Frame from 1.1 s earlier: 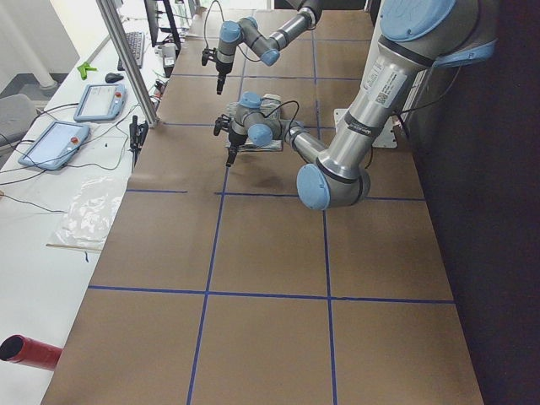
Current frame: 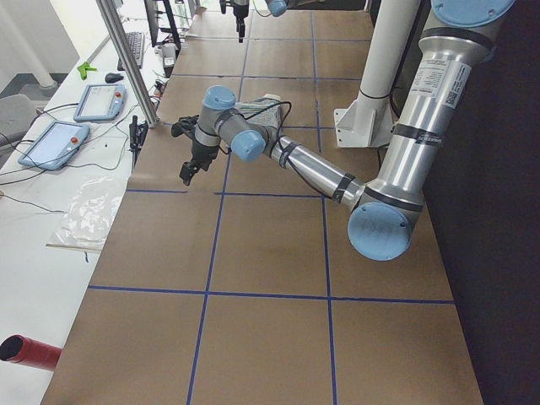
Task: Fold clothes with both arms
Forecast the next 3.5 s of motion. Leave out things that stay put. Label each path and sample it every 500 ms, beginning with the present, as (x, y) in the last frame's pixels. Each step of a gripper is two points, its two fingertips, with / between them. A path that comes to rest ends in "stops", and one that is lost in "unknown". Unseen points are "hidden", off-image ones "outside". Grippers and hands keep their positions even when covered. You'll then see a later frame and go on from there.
robot's left gripper: (189, 182)/(205, 169) (174, 232)/(197, 217) (216, 296)/(231, 268) (235, 307)/(247, 276) stops
robot's right gripper: (239, 47)/(237, 37) (262, 16)/(258, 9) (286, 12)/(285, 4) stops

